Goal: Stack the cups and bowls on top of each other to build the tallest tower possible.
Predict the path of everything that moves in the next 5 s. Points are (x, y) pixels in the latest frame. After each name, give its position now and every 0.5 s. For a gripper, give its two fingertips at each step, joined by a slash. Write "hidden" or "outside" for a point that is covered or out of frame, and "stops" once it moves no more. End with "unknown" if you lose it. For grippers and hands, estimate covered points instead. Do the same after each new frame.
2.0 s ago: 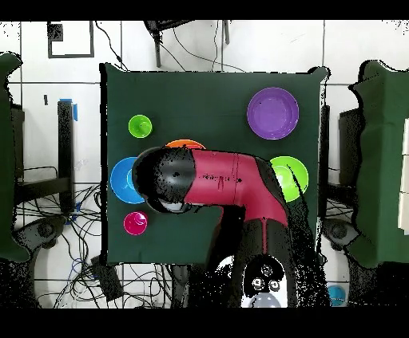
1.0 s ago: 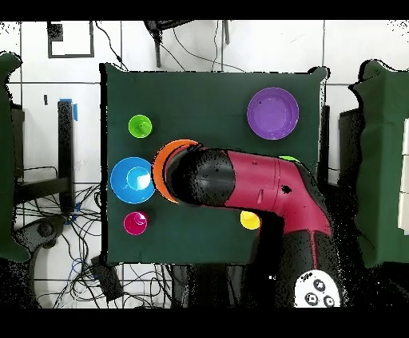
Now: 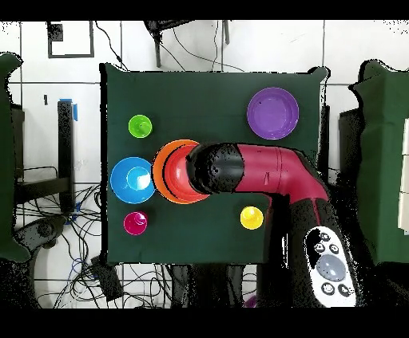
gripper: (213, 158)/(226, 165) (220, 156)/(233, 163) (221, 145)/(233, 151) (220, 136)/(233, 142) (220, 129)/(232, 135) (224, 122)/(236, 128) (235, 123)/(248, 128) (245, 121)/(258, 126) (247, 123)/(260, 128) (245, 129)/(258, 133) (252, 128)/(265, 132)

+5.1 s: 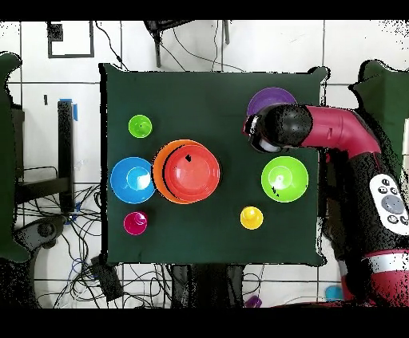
gripper: (254, 128)/(266, 132) (267, 125)/(280, 130) (269, 126)/(282, 131) (266, 132)/(278, 137) (262, 142)/(275, 146) (260, 145)/(273, 149) (259, 151)/(271, 154) (258, 155)/(270, 158) (261, 152)/(273, 155) (260, 153)/(272, 156) (254, 159)/(266, 161)

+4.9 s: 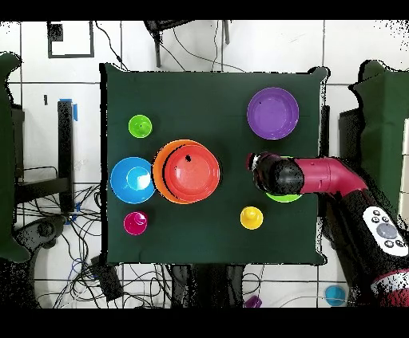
lime green bowl: (285, 179) (284, 177) (285, 179) (286, 180) (286, 180) (287, 180) (288, 182) (288, 182) (288, 182) (287, 184) (291, 186)
gripper: (255, 158)/(267, 160) (252, 158)/(264, 160) (255, 158)/(267, 160) (259, 156)/(271, 158) (261, 158)/(273, 160) (263, 167)/(275, 169) (266, 174)/(278, 176) (265, 175)/(277, 178) (263, 177)/(275, 179) (258, 184)/(270, 187) (269, 181)/(270, 182)

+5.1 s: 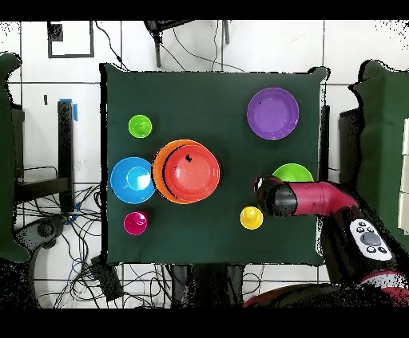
lime green bowl: (292, 186) (293, 186) (293, 184) (288, 182) (275, 175) (260, 168) (250, 165) (244, 165) (235, 168) (229, 171) (223, 177)
gripper: (270, 181)/(270, 182) (270, 181)/(271, 181) (271, 175)/(271, 175) (265, 171)/(265, 171) (250, 166)/(250, 166) (234, 159)/(234, 159) (223, 157)/(223, 157) (219, 157)/(219, 157) (207, 159)/(207, 159) (202, 164)/(202, 164) (197, 170)/(197, 170)

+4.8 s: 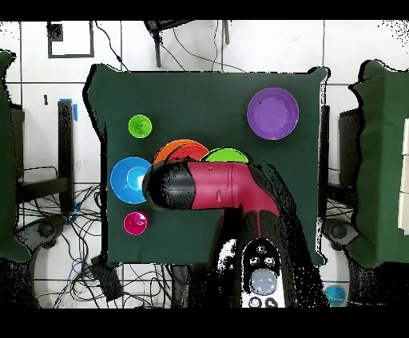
lime green bowl: (226, 174) (219, 182) (216, 187) (219, 189) (220, 191) (215, 193) (212, 193) (209, 194) (206, 193) (200, 187) (197, 182)
gripper: (200, 166)/(200, 166) (194, 172)/(194, 172) (191, 178)/(191, 178) (194, 179)/(194, 179) (198, 181)/(198, 181) (194, 184)/(194, 184) (189, 183)/(189, 183) (188, 183)/(188, 183) (186, 185)/(186, 185) (180, 177)/(180, 177) (175, 172)/(175, 172)

